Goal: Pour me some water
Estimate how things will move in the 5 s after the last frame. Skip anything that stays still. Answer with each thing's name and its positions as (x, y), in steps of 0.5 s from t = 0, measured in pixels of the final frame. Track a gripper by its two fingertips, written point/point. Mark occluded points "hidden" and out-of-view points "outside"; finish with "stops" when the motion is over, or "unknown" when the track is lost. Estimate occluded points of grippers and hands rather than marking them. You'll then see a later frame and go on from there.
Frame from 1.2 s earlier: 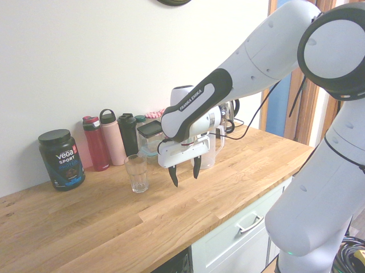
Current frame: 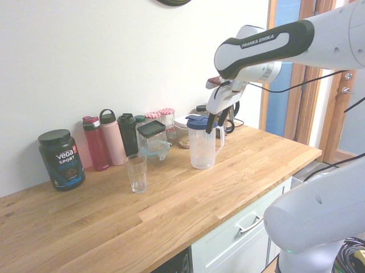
clear pitcher with blue lid: (204, 142) (204, 142) (204, 142) (203, 141) (202, 141) (203, 138) (204, 134) (205, 131) (191, 122) (174, 128) (169, 138)
white gripper with black fingers: (208, 134)/(220, 126) (220, 132)/(230, 127) (218, 135)/(228, 131) (211, 138)/(222, 132) (211, 140)/(218, 135) (213, 138)/(218, 134) (216, 134)/(220, 130) (220, 128)/(222, 125) (207, 116)/(209, 114) (189, 119)/(191, 116) (182, 128)/(183, 125)

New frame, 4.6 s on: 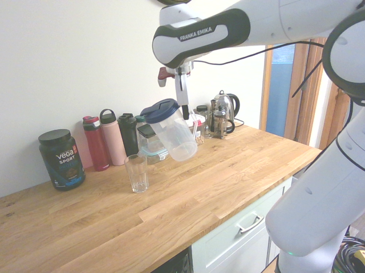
clear pitcher with blue lid: (171, 129) (169, 140) (168, 147) (167, 147) (167, 148) (166, 134) (193, 127) (202, 129) (208, 132) (209, 135) (210, 137)
white gripper with black fingers: (186, 120)/(188, 117) (181, 130)/(182, 127) (177, 136)/(179, 133) (175, 137)/(177, 134) (174, 138)/(176, 135) (179, 125)/(181, 123) (205, 122)/(209, 120) (212, 129)/(216, 127) (215, 137)/(219, 135) (217, 141)/(223, 137) (218, 144)/(226, 138)

